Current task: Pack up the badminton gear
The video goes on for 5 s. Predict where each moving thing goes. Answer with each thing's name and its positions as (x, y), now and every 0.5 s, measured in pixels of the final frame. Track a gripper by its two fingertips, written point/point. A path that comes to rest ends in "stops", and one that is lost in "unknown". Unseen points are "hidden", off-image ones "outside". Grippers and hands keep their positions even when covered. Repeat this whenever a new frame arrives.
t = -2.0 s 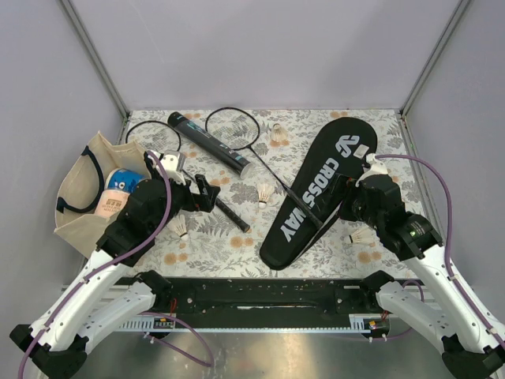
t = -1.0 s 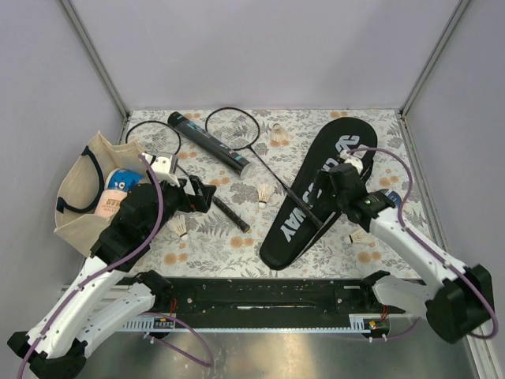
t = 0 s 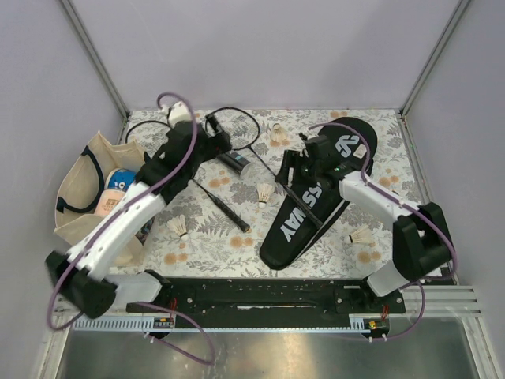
black shuttlecock tube: (210, 144) (210, 144) (210, 144) (210, 144) (208, 144) (205, 141) (228, 153) (230, 191) (234, 209) (235, 213) (236, 213)
translucent round tube lid: hidden (174, 119) (174, 119) (174, 119) (176, 115) (180, 99) (239, 84) (262, 130) (278, 161) (285, 169) (295, 168)
robot's left gripper: (202, 146)/(227, 135) (204, 157)/(219, 141) (208, 154)/(222, 138) (208, 155)/(219, 140) (209, 156)/(219, 142) (204, 153)/(216, 140) (220, 158)/(237, 157) (221, 202)/(234, 213) (223, 213)/(233, 231) (225, 215)/(233, 234) (225, 211)/(234, 231)
robot's right gripper: (276, 179)/(294, 181) (282, 180)/(300, 181) (281, 181)/(300, 183) (282, 182)/(301, 184) (283, 181)/(302, 183) (288, 177)/(308, 179) (295, 173)/(316, 174) (294, 161)/(314, 156) (282, 171)/(292, 165) (285, 173)/(287, 172) (288, 171)/(288, 171)

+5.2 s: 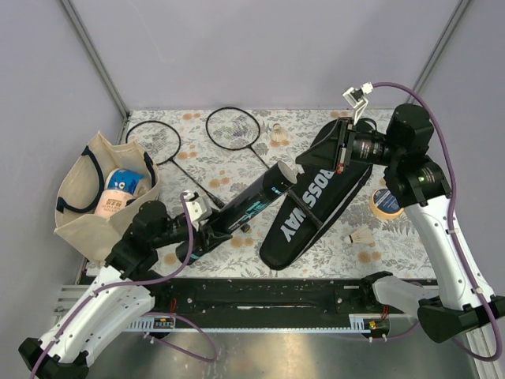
black shuttlecock tube: (236, 213) (204, 191) (178, 175) (176, 175) (175, 176) (175, 176) (175, 177) (179, 178) (197, 188) (228, 207) (231, 213)
translucent round tube lid: (300, 167) (316, 171) (336, 185) (346, 206) (347, 211) stops
white feather shuttlecock: (361, 236) (361, 236) (361, 236) (361, 236) (361, 236) (361, 236) (357, 239) (354, 235) (352, 210) (340, 166) (313, 157)
robot's left gripper: (224, 214)/(232, 234) (205, 198)/(220, 214) (166, 188)/(188, 195) (166, 188)/(188, 195) (165, 188)/(187, 195) (165, 189)/(187, 196) (166, 189)/(188, 197) (167, 189)/(189, 197) (182, 194)/(201, 207) (216, 212)/(227, 231) (217, 211)/(227, 230)
robot's right gripper: (296, 159)/(296, 159) (302, 157)/(302, 157) (333, 181)/(333, 181) (345, 197)/(345, 197) (350, 195)/(363, 207) (365, 208)/(379, 223) (355, 222)/(366, 234) (350, 230)/(352, 233) (356, 207)/(356, 207) (337, 156)/(337, 156) (316, 152)/(316, 151)

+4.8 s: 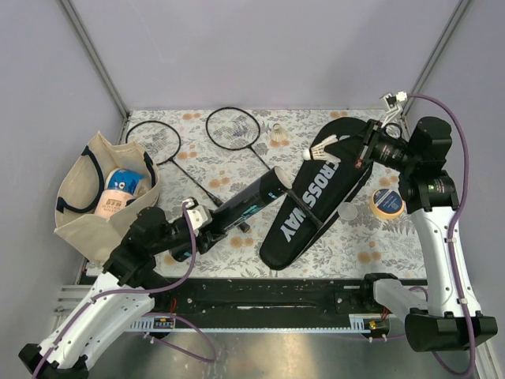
black shuttlecock tube: (231, 214) (232, 212) (230, 212) (229, 213) (228, 212) (225, 208) (216, 203) stops
white feather shuttlecock: (320, 152) (299, 169) hidden hidden hidden (270, 171) (254, 161) stops
white feather shuttlecock: hidden hidden hidden hidden hidden (264, 194) (264, 194) (264, 194) (264, 194) (268, 200) (275, 169)
robot's left gripper: (217, 213)/(227, 233) (218, 210)/(228, 230) (218, 210)/(228, 230) (218, 211)/(228, 231) (216, 211)/(226, 231) (211, 209)/(223, 228) (197, 202)/(213, 220) stops
robot's right gripper: (325, 147)/(325, 147) (302, 165)/(302, 165) (282, 179)/(282, 179) (274, 182)/(274, 182) (272, 174)/(276, 174) (289, 154)/(293, 155) (281, 156)/(289, 158) (269, 167)/(278, 169) (259, 180)/(269, 180) (266, 194)/(268, 194) (273, 168)/(273, 168)

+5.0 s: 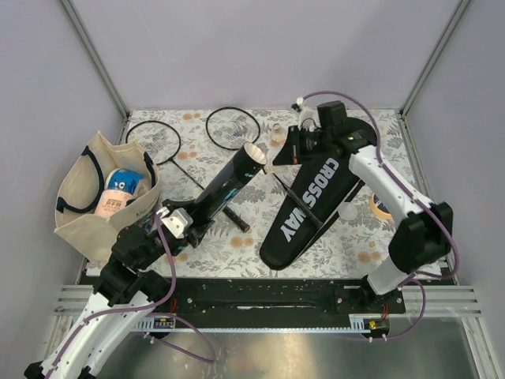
black shuttlecock tube: (215, 199) (221, 205) (224, 209) (226, 211) (226, 213) (225, 213) (226, 210) (225, 208) (224, 209) (225, 210) (207, 189)
white feather shuttlecock: (251, 159) (260, 166) (265, 171) hidden hidden hidden hidden hidden hidden hidden hidden
white feather shuttlecock: (275, 167) (288, 146) (289, 158) (284, 171) hidden hidden hidden (276, 174) hidden hidden hidden
robot's left gripper: (198, 201)/(214, 219) (204, 206)/(218, 223) (209, 208)/(221, 227) (211, 210)/(223, 230) (210, 212)/(221, 232) (211, 212)/(221, 232) (212, 207)/(223, 228) stops
robot's right gripper: (274, 163)/(274, 163) (299, 142)/(299, 142) (292, 157)/(292, 157) (277, 177)/(277, 177) (266, 184)/(267, 184) (263, 187)/(264, 186) (267, 180)/(271, 177) (279, 173)/(284, 168) (268, 174)/(270, 173) (263, 177)/(267, 176) (283, 164)/(293, 160)

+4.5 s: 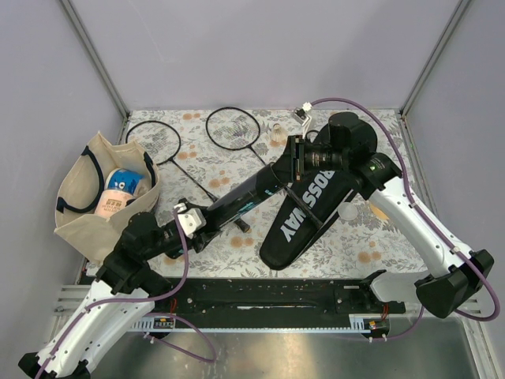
black shuttlecock tube: (225, 210) (207, 189) (189, 168) (161, 161) (156, 164) (159, 165) (163, 167) (170, 170) (183, 177) (205, 192) (221, 206)
white feather shuttlecock: hidden hidden (204, 105) (163, 92) (156, 95) (160, 96) (166, 98) (175, 102) (196, 113) (236, 140) (264, 167)
white feather shuttlecock: hidden hidden (179, 227) (179, 227) (179, 227) (180, 228) (191, 236) (196, 235) (214, 210) (258, 153) (290, 146)
robot's left gripper: (211, 209)/(222, 229) (210, 206)/(222, 225) (177, 179)/(198, 191) (148, 169)/(173, 180) (150, 179)/(174, 191) (151, 180)/(175, 192) (155, 181)/(179, 192) (159, 182)/(181, 193) (167, 186)/(189, 198) (190, 197)/(207, 214) (206, 208)/(218, 227)
robot's right gripper: (263, 177)/(267, 176) (283, 164)/(292, 160) (283, 171)/(294, 171) (218, 187)/(231, 187) (164, 195)/(175, 193) (166, 217)/(176, 216) (183, 226)/(187, 225) (191, 233)/(194, 232) (205, 210)/(205, 210) (272, 133)/(272, 133) (298, 136)/(298, 136)

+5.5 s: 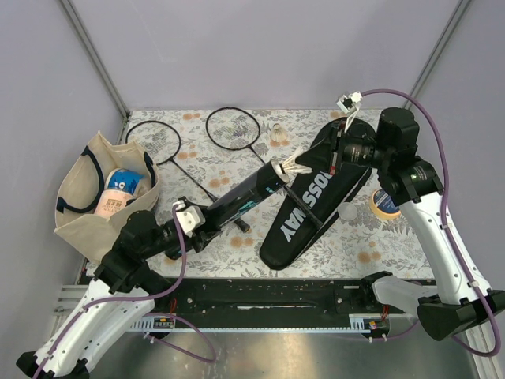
black shuttlecock tube: (226, 209) (226, 211) (226, 212) (226, 211) (224, 205) (218, 198) (212, 192) (212, 192) (212, 192) (213, 192) (220, 200)
white feather shuttlecock: (293, 165) hidden hidden hidden (269, 167) (256, 156) (245, 147) (245, 147) (245, 147) (246, 148) (259, 158)
white feather shuttlecock: (278, 133) (278, 133) (278, 133) (278, 133) (278, 133) (278, 133) (278, 133) (279, 132) (284, 129) (290, 126) (309, 111)
robot's left gripper: (211, 209)/(222, 229) (213, 210)/(224, 230) (213, 211)/(223, 231) (213, 211)/(224, 231) (210, 206)/(222, 226) (198, 199)/(214, 216) (194, 197)/(211, 213) (194, 197)/(211, 213) (194, 197)/(211, 212) (194, 197)/(212, 213) (204, 202)/(218, 219)
robot's right gripper: (296, 159)/(296, 159) (280, 175)/(280, 175) (269, 181)/(269, 181) (266, 178)/(268, 176) (282, 150)/(285, 149) (285, 121)/(291, 128) (280, 120)/(285, 131) (277, 118)/(280, 130) (278, 126)/(279, 128) (291, 123)/(291, 123) (310, 114)/(311, 114)

